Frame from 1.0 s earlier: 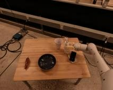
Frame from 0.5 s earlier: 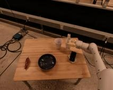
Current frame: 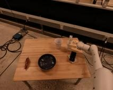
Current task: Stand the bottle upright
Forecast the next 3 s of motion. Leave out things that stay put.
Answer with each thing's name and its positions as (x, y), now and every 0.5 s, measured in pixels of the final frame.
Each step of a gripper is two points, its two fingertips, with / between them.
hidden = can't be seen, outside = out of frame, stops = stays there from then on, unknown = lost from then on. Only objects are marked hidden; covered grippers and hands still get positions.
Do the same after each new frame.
robot's right gripper: (69, 43)/(69, 43) (70, 43)/(71, 42) (71, 43)/(71, 43) (70, 45)/(72, 41) (70, 47)/(73, 41) stops

